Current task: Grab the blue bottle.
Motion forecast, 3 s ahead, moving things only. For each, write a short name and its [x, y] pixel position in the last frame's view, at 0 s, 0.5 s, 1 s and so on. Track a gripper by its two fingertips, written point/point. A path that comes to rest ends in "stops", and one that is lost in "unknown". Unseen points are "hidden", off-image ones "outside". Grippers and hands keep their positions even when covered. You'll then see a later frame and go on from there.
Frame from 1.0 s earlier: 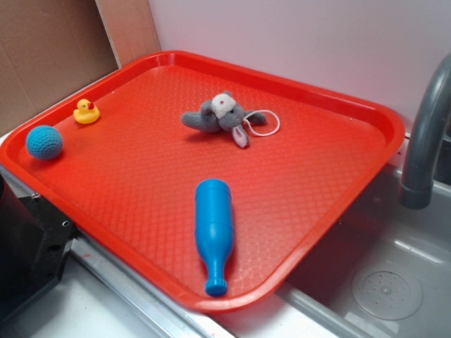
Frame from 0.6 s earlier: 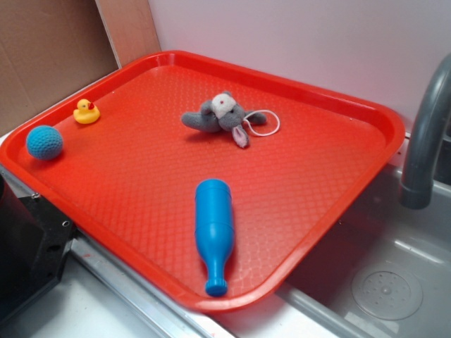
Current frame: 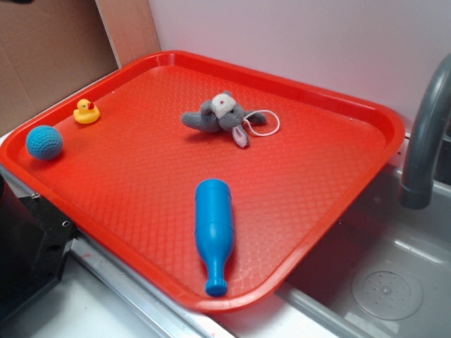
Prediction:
blue plastic bottle: [214, 231] [214, 231] [214, 231] [214, 231] [212, 232] [186, 188] [138, 80]
robot's right gripper: outside/[36, 2] [37, 38]/[97, 29] [116, 120]/[181, 104] [173, 206]/[241, 193] [199, 253]/[259, 250] [184, 228]/[235, 228] [136, 105]/[180, 110]

